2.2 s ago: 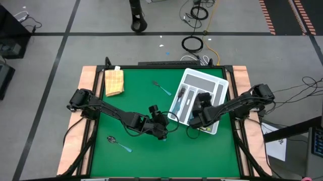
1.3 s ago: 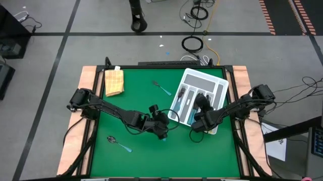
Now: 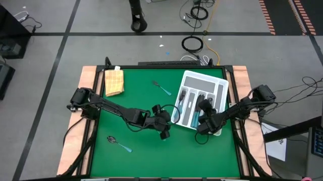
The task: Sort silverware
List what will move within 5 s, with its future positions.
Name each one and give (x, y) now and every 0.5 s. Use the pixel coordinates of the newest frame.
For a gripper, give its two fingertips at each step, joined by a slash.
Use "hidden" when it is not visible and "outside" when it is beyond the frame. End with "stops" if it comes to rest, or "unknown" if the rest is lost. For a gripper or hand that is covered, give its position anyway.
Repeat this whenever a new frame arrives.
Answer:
robot's left gripper: (171, 118)/(173, 124) (169, 117)/(171, 124) (169, 119)/(171, 126) (163, 90)/(165, 97) (161, 85)/(159, 91) (161, 84)/(159, 89) (161, 84)/(159, 89) (161, 85)/(161, 85) (152, 85)/(152, 85) (157, 82)/(155, 84) (154, 78)/(155, 83)
robot's right gripper: (207, 107)/(206, 105) (208, 107)/(206, 104) (208, 105)/(206, 102) (200, 108)/(201, 102) (196, 110)/(198, 104) (196, 111)/(198, 105) (195, 112)/(197, 106) (192, 114)/(194, 108) (191, 115)/(194, 109) (192, 113)/(194, 107) (190, 106)/(193, 100)

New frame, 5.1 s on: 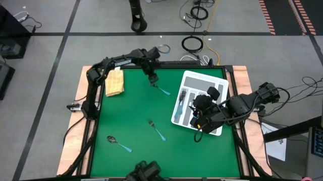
blue-handled fork: (160, 89) (160, 89) (160, 89) (161, 89) (162, 90) (162, 91) (162, 85) (169, 87) (173, 93) (175, 99) (178, 105)
robot's left gripper: (153, 76)/(155, 80) (145, 75)/(149, 78) (148, 79)/(152, 81) (149, 82)/(153, 84) (151, 83)/(154, 84) (153, 84)/(153, 84) (153, 76)/(153, 76) (163, 73)/(163, 73) (172, 84)/(172, 84) (174, 94)/(174, 94) (178, 99)/(178, 99)

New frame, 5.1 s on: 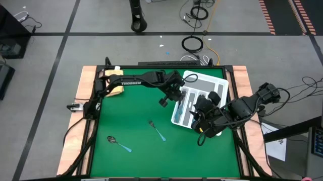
blue-handled spoon: (119, 144) (119, 144) (119, 144) (119, 144) (119, 144) (119, 144) (119, 144) (121, 145) (131, 138) (143, 130) (159, 120)
robot's left gripper: (179, 99)/(179, 99) (181, 95)/(179, 98) (166, 93)/(166, 98) (124, 119)/(124, 123) (110, 128)/(113, 131) (106, 133)/(109, 135) (106, 136)/(109, 138) (110, 139)/(112, 140) (116, 141)/(116, 141) (130, 133)/(130, 133) (143, 115)/(143, 115)
robot's right gripper: (190, 111)/(193, 106) (190, 112)/(194, 107) (192, 113)/(195, 107) (196, 117)/(198, 111) (195, 118)/(197, 112) (193, 118)/(196, 112) (193, 119)/(195, 113) (193, 119)/(196, 113) (194, 119)/(196, 113) (195, 119)/(198, 112) (197, 113)/(199, 107)

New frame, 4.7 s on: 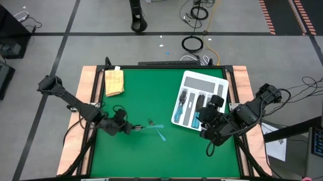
blue-handled spoon: (148, 127) (166, 114) (184, 102) (191, 104) (199, 107) (204, 112) (203, 112) (198, 110) (191, 112) (188, 111) (186, 111)
robot's left gripper: (135, 128)/(135, 128) (148, 107)/(148, 107) (171, 94)/(171, 94) (188, 87)/(188, 87) (196, 90)/(196, 90) (200, 103)/(200, 103) (196, 103)/(196, 103) (190, 100)/(190, 100) (188, 99)/(188, 99) (186, 99)/(186, 99) (185, 99)/(185, 99)
robot's right gripper: (196, 117)/(199, 111) (197, 109)/(200, 103) (199, 107)/(202, 102) (199, 106)/(202, 101) (198, 105)/(202, 100) (198, 106)/(202, 101) (200, 110)/(204, 106) (204, 105)/(208, 102) (195, 101)/(202, 96) (193, 102)/(198, 97) (187, 102)/(192, 96)

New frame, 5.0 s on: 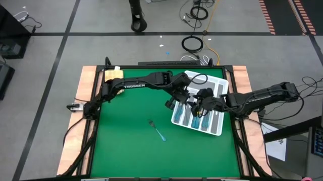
blue-handled spoon: (186, 111) (186, 107) (186, 107) (187, 107) (187, 106) (187, 106) (186, 105) (198, 101) (212, 105) (208, 109) (207, 112)
robot's left gripper: (185, 99)/(185, 99) (184, 95)/(184, 95) (184, 95)/(184, 95) (185, 95)/(185, 95) (185, 96)/(185, 96) (186, 95)/(186, 96) (184, 81)/(183, 82) (173, 67)/(173, 69) (171, 74)/(171, 76) (178, 76)/(178, 77) (167, 87)/(167, 87)
robot's right gripper: (187, 102)/(192, 96) (189, 100)/(193, 95) (188, 100)/(192, 95) (185, 98)/(190, 92) (185, 97)/(187, 94) (186, 96)/(186, 96) (186, 95)/(186, 95) (201, 90)/(201, 90) (217, 96)/(217, 96) (213, 99)/(213, 99) (213, 102)/(213, 102)

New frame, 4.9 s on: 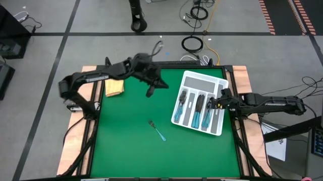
blue-handled fork: (157, 131) (157, 131) (157, 131) (157, 131) (157, 131) (157, 131) (159, 132) (163, 131) (169, 112) (174, 99) (177, 102)
robot's left gripper: (169, 88)/(168, 88) (160, 94)/(160, 95) (144, 104)/(145, 106) (145, 117)/(147, 119) (148, 115)/(151, 118) (148, 119)/(151, 122) (151, 122)/(152, 123) (156, 122)/(156, 122) (164, 97)/(164, 97) (172, 86)/(172, 86) (175, 92)/(175, 92)
robot's right gripper: (213, 102)/(213, 102) (211, 106)/(213, 106) (210, 99)/(213, 98) (213, 95)/(217, 94) (213, 95)/(217, 94) (213, 95)/(217, 94) (213, 96)/(217, 94) (214, 96)/(218, 94) (212, 94)/(216, 93) stops

